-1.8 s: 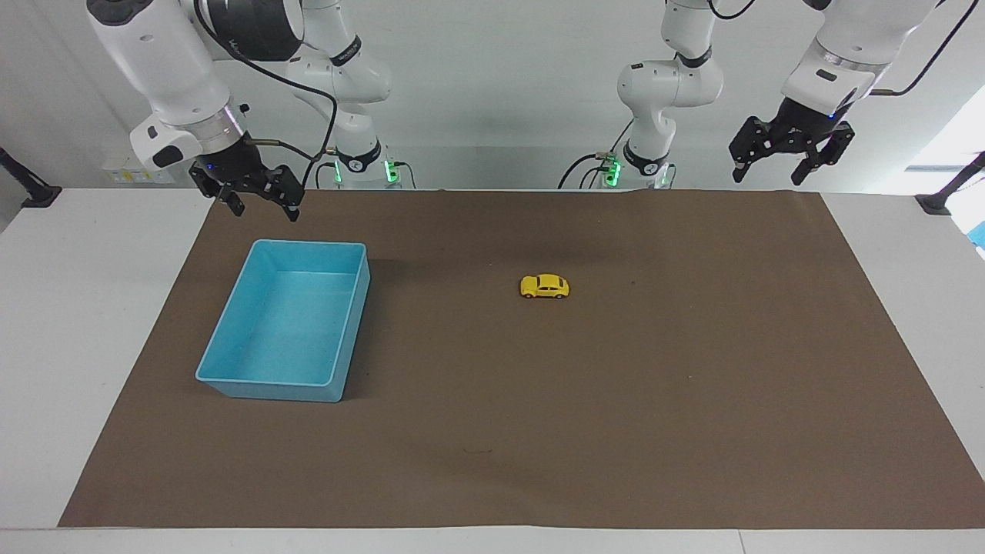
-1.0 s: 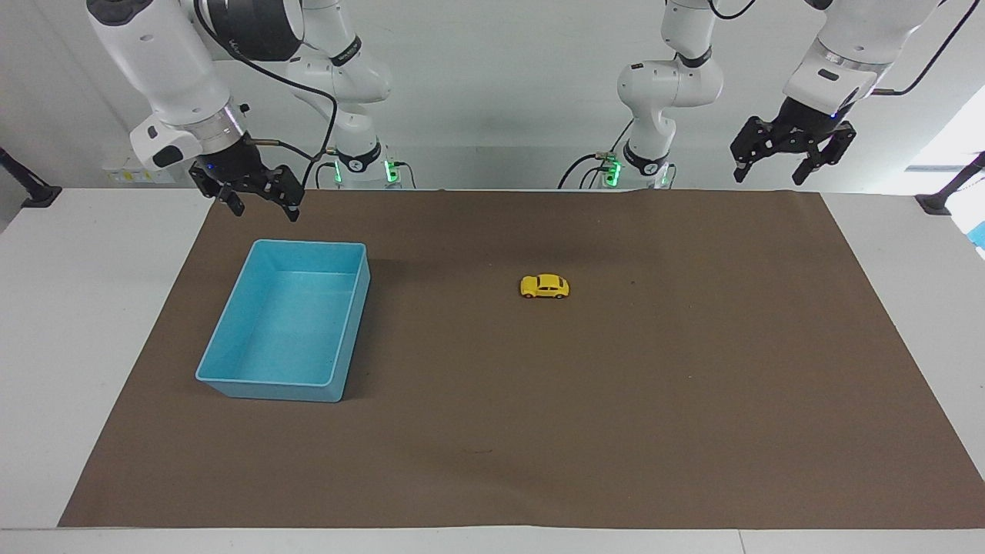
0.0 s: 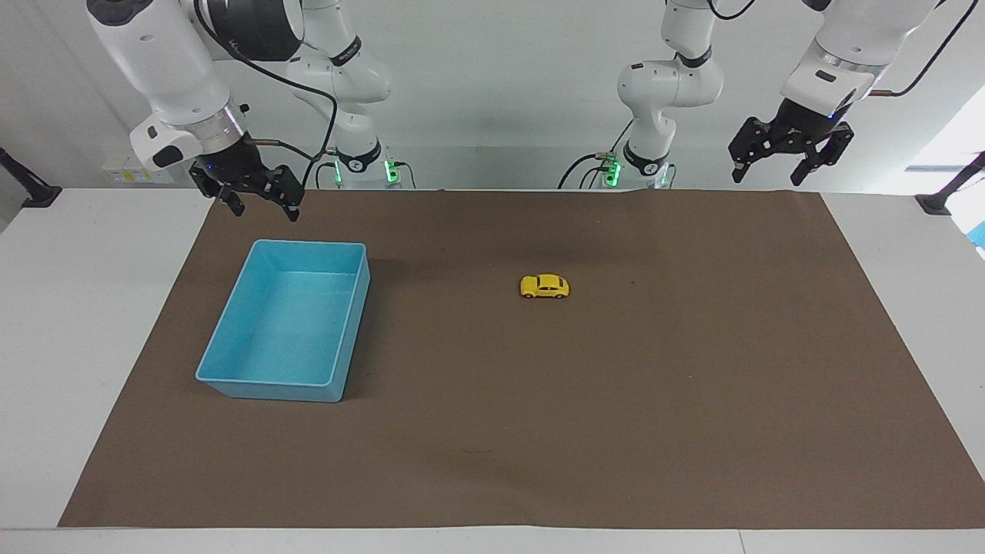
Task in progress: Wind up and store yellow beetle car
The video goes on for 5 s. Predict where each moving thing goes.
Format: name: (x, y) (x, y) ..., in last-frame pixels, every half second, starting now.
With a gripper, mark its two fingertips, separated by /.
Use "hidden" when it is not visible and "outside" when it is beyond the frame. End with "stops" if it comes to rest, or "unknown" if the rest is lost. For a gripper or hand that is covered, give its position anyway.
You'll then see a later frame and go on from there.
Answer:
robot's left gripper: (740, 178)/(795, 180) (741, 178)/(795, 180) (741, 181)/(793, 178) (737, 191)/(777, 174) (736, 198)/(759, 170) (730, 208)/(727, 170) (695, 232)/(683, 193) (656, 251)/(642, 213) (600, 258)/(587, 225) (570, 290)/(553, 258) (557, 292)/(543, 261)

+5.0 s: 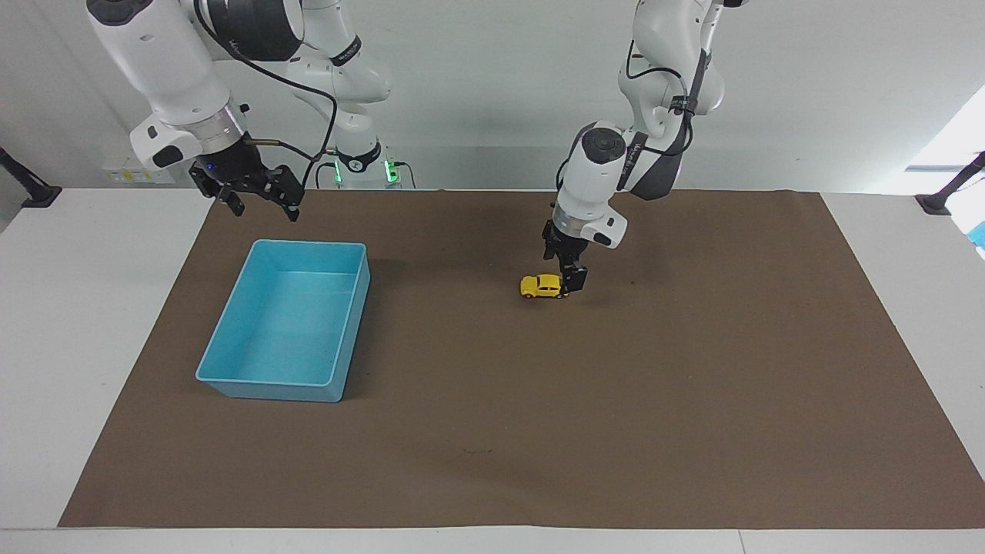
yellow beetle toy car: (545, 286) (545, 286) (545, 286) (547, 288) (559, 289) (574, 291) (600, 289) (619, 287) (622, 288) (585, 300) (438, 332)
robot's left gripper: (559, 292)/(544, 261) (548, 298)/(535, 267) (551, 301)/(537, 270) (546, 296)/(539, 280) (550, 295)/(544, 282) (575, 296)/(567, 283) (602, 295)/(595, 282) (622, 295)/(615, 282) (637, 304)/(625, 282) (666, 312)/(644, 277) (652, 311)/(629, 276)

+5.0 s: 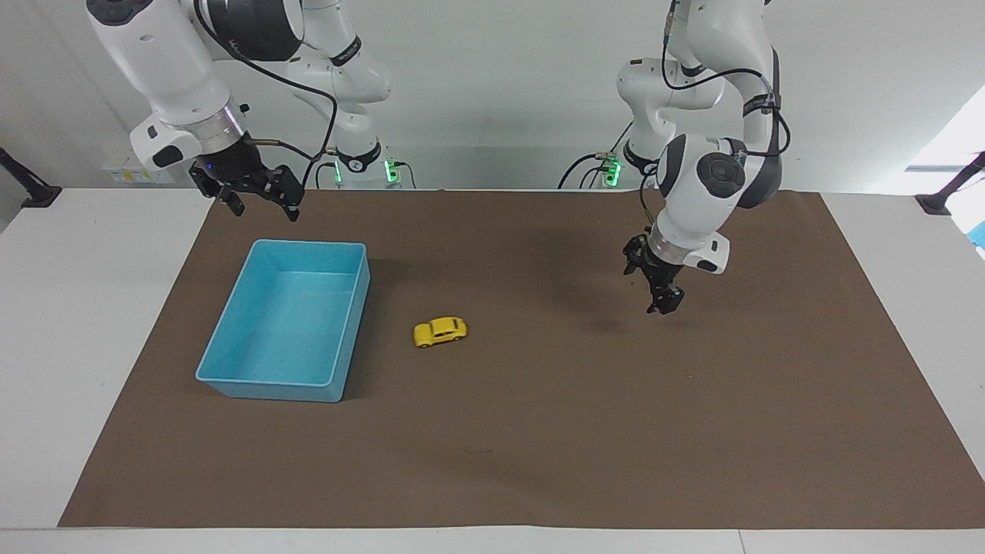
yellow beetle toy car: (440, 331) (397, 344) (379, 349) (379, 349) (379, 349) (379, 349) (379, 349) (379, 349) (379, 349) (385, 346) (399, 330)
robot's left gripper: (653, 311)/(631, 276) (627, 307)/(604, 273) (635, 308)/(609, 273) (687, 306)/(650, 273) (722, 278)/(685, 242) (736, 255)/(722, 217) (736, 246)/(756, 219) (753, 233)/(795, 221) (738, 230)/(788, 222) (747, 224)/(798, 218) (755, 201)/(809, 197)
robot's right gripper: (242, 211)/(292, 216) (242, 209)/(293, 215) (242, 216)/(292, 221) (289, 241)/(333, 256) (327, 265)/(358, 295) (352, 271)/(365, 309) (366, 295)/(365, 335) (380, 320)/(375, 358) (379, 327)/(375, 362) (380, 339)/(378, 356) (402, 323)/(402, 341)

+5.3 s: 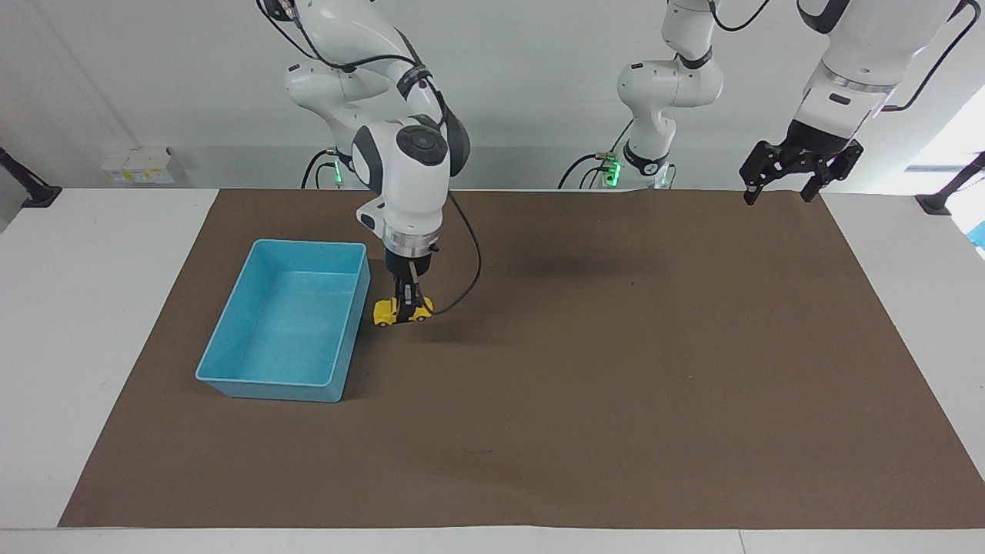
yellow beetle toy car: (403, 311) (378, 283) (341, 282) (274, 277) (271, 283) (284, 296) (294, 308) (302, 317) stops
robot's right gripper: (399, 300)/(400, 318) (373, 274)/(384, 290) (335, 270)/(351, 282) (269, 266)/(291, 271) (263, 277)/(286, 278) (273, 292)/(295, 291) (284, 305)/(305, 305) (292, 315)/(312, 315) (278, 311)/(320, 310) (248, 292)/(295, 291) (237, 255)/(287, 261)

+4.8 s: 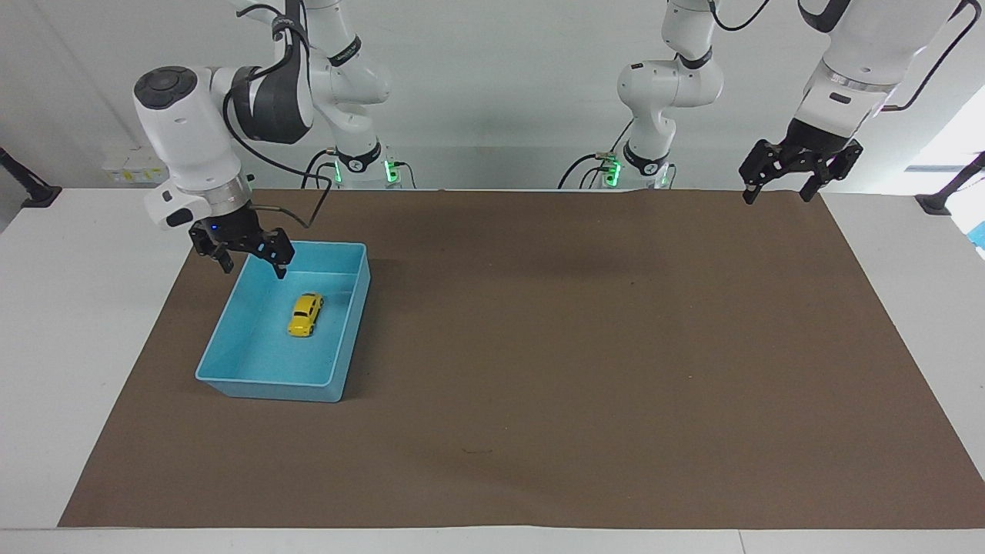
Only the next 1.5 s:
robot's right gripper: (230, 270)/(280, 275) (230, 227)/(281, 234) (216, 182)/(270, 189) (210, 172)/(266, 178)

